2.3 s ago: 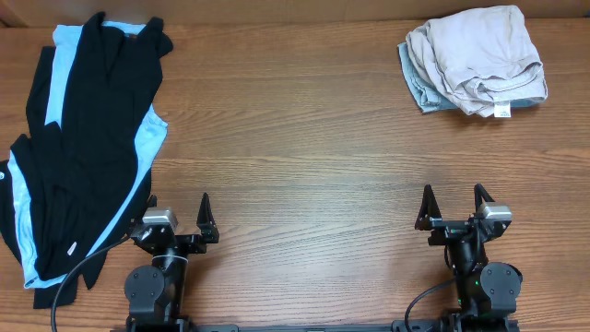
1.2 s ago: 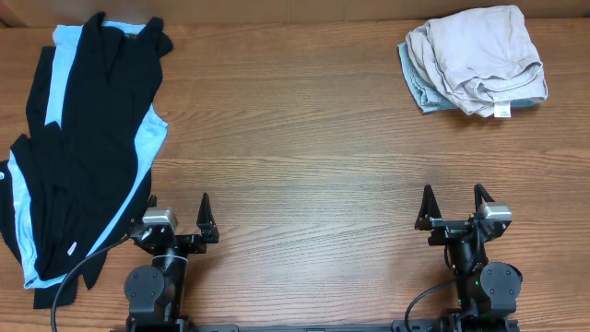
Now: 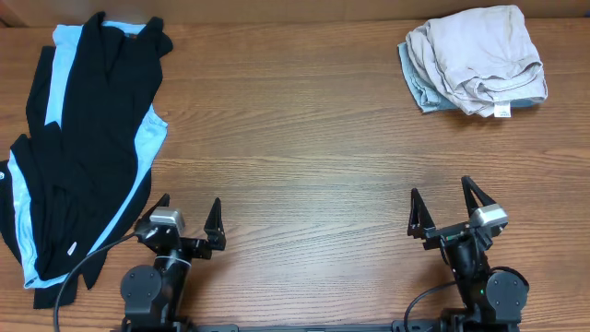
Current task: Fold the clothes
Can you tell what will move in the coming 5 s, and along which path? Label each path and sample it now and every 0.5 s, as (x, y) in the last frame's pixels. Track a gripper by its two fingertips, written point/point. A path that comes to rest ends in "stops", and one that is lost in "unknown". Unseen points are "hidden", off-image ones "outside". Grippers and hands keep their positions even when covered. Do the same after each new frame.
black T-shirt: (90, 138) (90, 138) (90, 138) (90, 138) (90, 138) (90, 138) (90, 138) (90, 138) (90, 138) (90, 138) (100, 132)
robot's left gripper: (169, 196)/(216, 199) (148, 179)/(202, 179) (150, 121)/(195, 122) (119, 130)/(161, 125) (106, 163)/(144, 156) (111, 156)/(146, 149) (116, 144)/(142, 139) (126, 156)/(144, 152) (126, 152)/(136, 149) (128, 158)/(138, 155) (134, 159)/(134, 159)
robot's right gripper: (414, 190)/(462, 177) (415, 177)/(465, 156) (370, 126)/(394, 103) (301, 161)/(312, 149) (302, 154)/(308, 150) (304, 153)/(310, 148) stops

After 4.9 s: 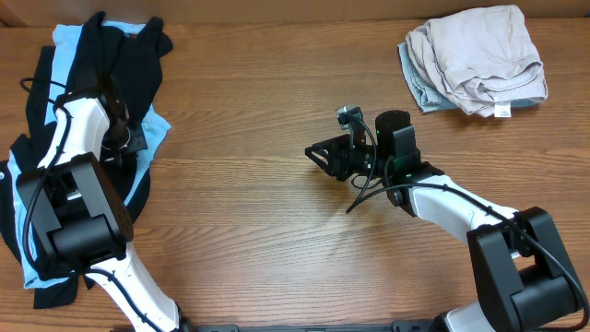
black T-shirt: (90, 138) (140, 107) (190, 75) (247, 76) (269, 83) (266, 81) (265, 80) (285, 84) (383, 139) (444, 197) (358, 166)
robot's left gripper: (133, 157)/(133, 157) (127, 94)/(127, 94) outside outside outside outside outside outside outside outside outside
robot's right gripper: (307, 152)/(314, 148) (327, 149)/(332, 147) (343, 144)/(347, 142) (328, 141)/(353, 134) (308, 150)/(340, 137) (282, 159)/(321, 142) (309, 137)/(324, 136) (347, 123)/(347, 123) (473, 106)/(473, 106) (422, 112)/(422, 111) (365, 36)/(365, 36)

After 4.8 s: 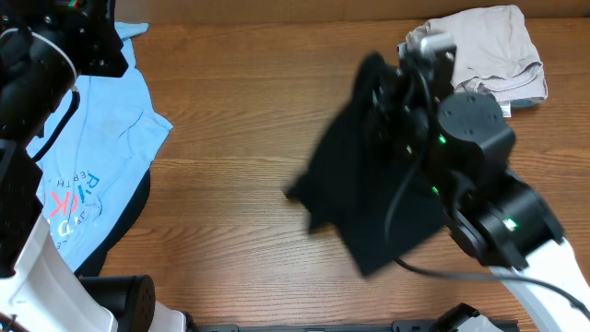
black T-shirt: (376, 173) (332, 156) (294, 171) (269, 196) (269, 196) (269, 196) (269, 196) (269, 196) (269, 196) (269, 196) (269, 189)
robot's left gripper: outside outside outside (129, 13)/(161, 15) (279, 100)/(301, 109) (306, 164)/(321, 175) (290, 182)/(303, 193) (287, 188)/(299, 198) (288, 188)/(291, 191) (286, 190)/(286, 190) (278, 106)/(279, 106)
robot's right gripper: (370, 64)/(370, 64) (329, 72)/(329, 72) (203, 219)/(214, 211) (332, 127)/(379, 125) (423, 114)/(469, 133) (428, 117)/(472, 137) (427, 121)/(471, 139) stops

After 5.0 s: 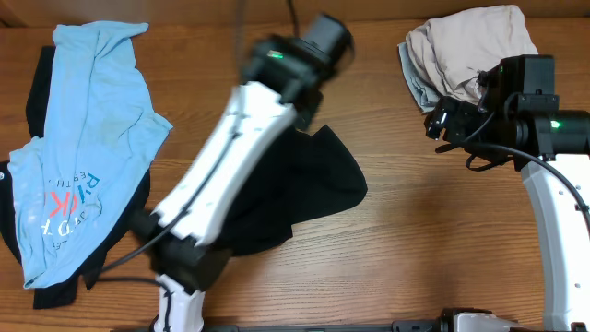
black T-shirt: (269, 189) (249, 136) (210, 120) (210, 122) (210, 124) (237, 131) (268, 143) (286, 152) (289, 150) stops
robot's left gripper: (278, 106)/(279, 106) (192, 30)/(193, 30) (163, 6)/(164, 6) (163, 6)/(164, 6) (98, 11)/(98, 11) outside (107, 20)/(107, 20) (206, 33)/(206, 34) (222, 43)/(222, 43) (227, 41)/(227, 41) (228, 40)/(228, 40)
robot's right gripper: (426, 123)/(469, 140) (376, 132)/(419, 139) (305, 154)/(346, 147) (250, 167)/(285, 157) (301, 152)/(301, 152) (396, 111)/(397, 111) (400, 142)/(400, 142) (390, 113)/(404, 112) (369, 135)/(404, 137) (330, 187)/(359, 184) (335, 195)/(359, 191)

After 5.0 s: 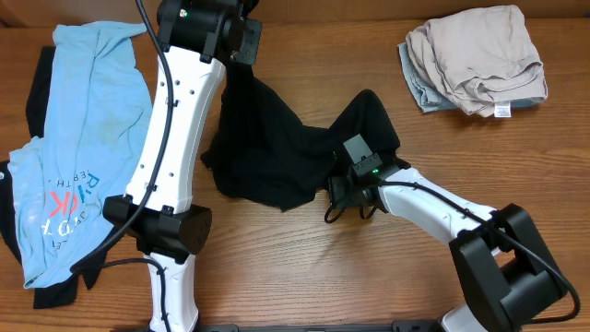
black T-shirt: (290, 149) (290, 149) (288, 148) (250, 108) (262, 143) (270, 123) (273, 67) (277, 16) (273, 58) (278, 82) (283, 120)
robot's left gripper: (228, 40)/(228, 40) (228, 39)/(228, 39) (206, 28)/(206, 28) (5, 0)/(5, 0) outside outside outside outside (159, 60)/(159, 60) (154, 96)/(154, 96) (146, 161)/(147, 161)
robot's right gripper: (335, 195)/(359, 191) (344, 188)/(350, 187) (367, 150)/(367, 150) (491, 67)/(491, 67) (526, 78)/(526, 78) outside outside outside (416, 48)/(416, 48) (433, 63)/(433, 63) (441, 145)/(441, 145)

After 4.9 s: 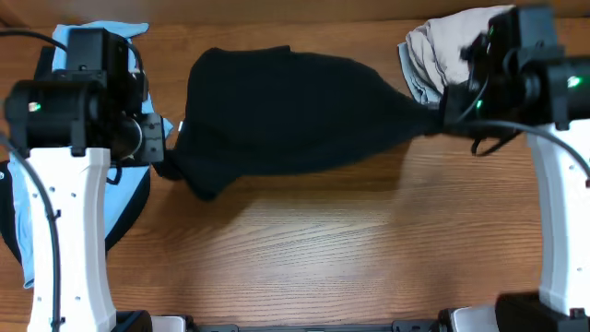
black T-shirt: (281, 115) (288, 140) (294, 159) (294, 162) (293, 156) (291, 150) stops
robot's left gripper: (144, 152)/(144, 152) (158, 199)/(158, 199) (170, 231)/(171, 231) (160, 215)/(160, 215) (169, 151)/(169, 150) (181, 129)/(184, 128) (172, 116)/(184, 112) (172, 89)/(200, 85) (174, 90)/(203, 86) stops
robot's right gripper: (443, 125)/(443, 125) (432, 214)/(433, 214) (425, 244)/(425, 244) (427, 232)/(427, 232) (421, 191)/(421, 191) (410, 180)/(412, 181) (396, 160)/(421, 169) (427, 132)/(461, 149) (420, 132)/(430, 138) (419, 135)/(421, 136) (434, 119)/(453, 130)

